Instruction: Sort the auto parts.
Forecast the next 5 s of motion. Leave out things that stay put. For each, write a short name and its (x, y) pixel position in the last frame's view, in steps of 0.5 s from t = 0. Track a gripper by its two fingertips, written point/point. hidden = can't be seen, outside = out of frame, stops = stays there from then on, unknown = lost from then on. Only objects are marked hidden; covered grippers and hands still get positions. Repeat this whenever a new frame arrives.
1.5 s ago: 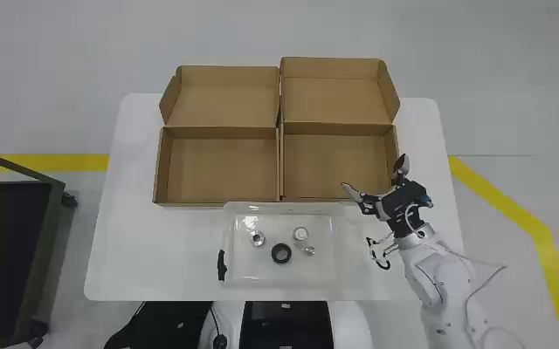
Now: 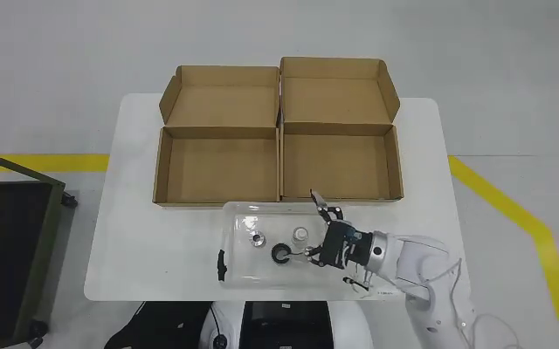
white spray bottle: (300, 237) (300, 237) (300, 237) (300, 237) (300, 234) (280, 215) (293, 194) (314, 181) (318, 174) (328, 161) (325, 157)
robot's right gripper: (285, 259)/(307, 193) (288, 265)/(304, 204) (289, 263)/(304, 209) (291, 246)/(296, 226) (290, 238)/(294, 221) (274, 224)/(281, 203) (288, 206)/(297, 179) (314, 196)/(325, 167) (317, 187)/(328, 160) (317, 165)/(331, 148) (316, 159)/(329, 145)

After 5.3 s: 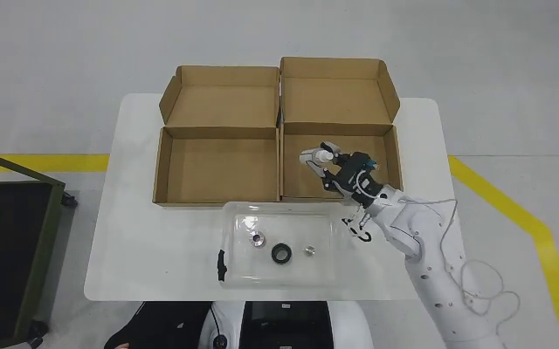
white spray bottle: (316, 157) (307, 164) (302, 168) stops
robot's right gripper: (307, 160)/(319, 146) (298, 169)/(307, 156) (293, 172)/(302, 159) (291, 179)/(311, 149) (292, 202)/(318, 146) (297, 257)/(312, 193) (301, 278)/(305, 219) (305, 268)/(307, 228) (307, 265)/(308, 234) (306, 254)/(306, 247) (302, 240)/(303, 233)

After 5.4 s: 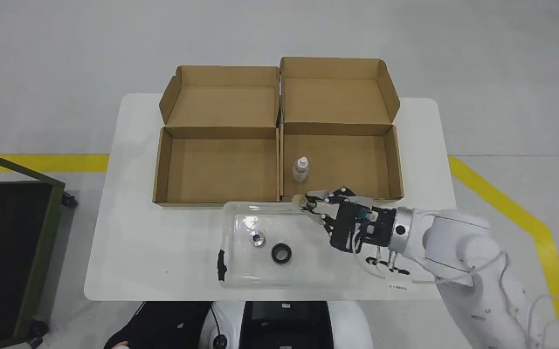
small yellowish part with silver top: (302, 202) (307, 170) (311, 163) (318, 163) (326, 163) (331, 166) hidden hidden hidden (323, 173) (323, 173)
robot's right gripper: (302, 206)/(304, 198) (306, 171)/(311, 161) (317, 170)/(322, 157) (309, 165)/(314, 156) (327, 165)/(331, 158) (328, 167)/(332, 162) (323, 174)/(326, 168) (315, 183)/(329, 157) (311, 191)/(338, 142) (284, 251)/(301, 188) (281, 275)/(292, 213)

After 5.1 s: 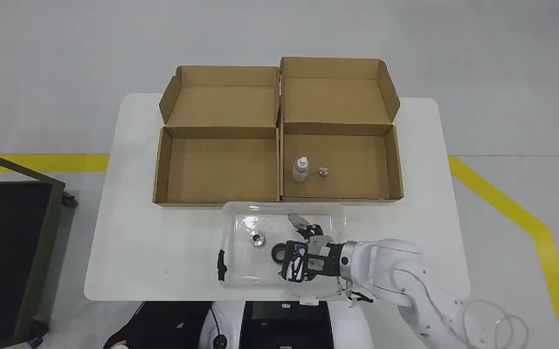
dark cylindrical bushing: (281, 253) (280, 253) (278, 252) (278, 244) (279, 230) (279, 208) (290, 182) (302, 169) (292, 167) (278, 167) (263, 167)
robot's right gripper: (281, 276)/(291, 217) (277, 276)/(285, 224) (272, 270)/(277, 235) (271, 262)/(275, 236) (269, 245)/(275, 217) (270, 221)/(282, 189) (281, 196)/(295, 163) (298, 179)/(312, 147) (281, 192)/(295, 163) (266, 183)/(279, 157) (252, 179)/(263, 154)

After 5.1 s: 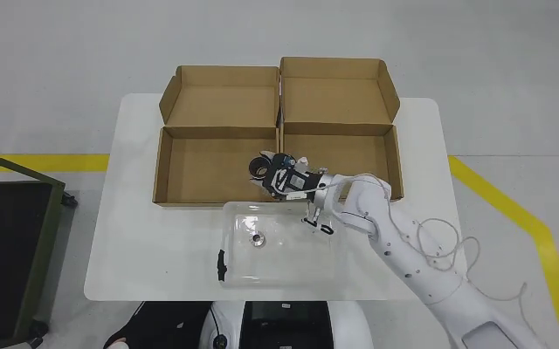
dark cylindrical bushing: (260, 168) hidden hidden hidden hidden hidden (260, 184) stops
robot's right gripper: (251, 180)/(262, 155) (246, 186)/(255, 163) (245, 190)/(253, 168) (245, 190)/(255, 165) (236, 190)/(249, 150) (239, 225)/(253, 163) (244, 261)/(253, 196) (247, 269)/(255, 208) (250, 273)/(258, 215) (249, 260)/(256, 223) (245, 244)/(248, 229)

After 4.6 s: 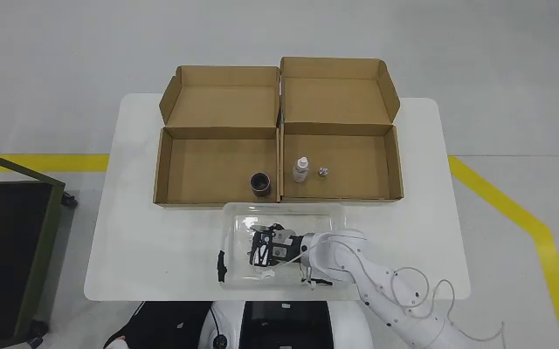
shiny metal fitting: (257, 239) (252, 236) (247, 228) (241, 210) (231, 188) (223, 171) (220, 169) hidden hidden hidden hidden
robot's right gripper: (249, 255)/(254, 226) (244, 243)/(247, 227) (239, 238)/(242, 220) (232, 220)/(236, 201) (221, 198)/(225, 178) (212, 179)/(217, 160) (211, 177)/(215, 161) (212, 181)/(215, 166) (219, 183)/(222, 170) (222, 184)/(224, 170) (218, 188)/(225, 152)

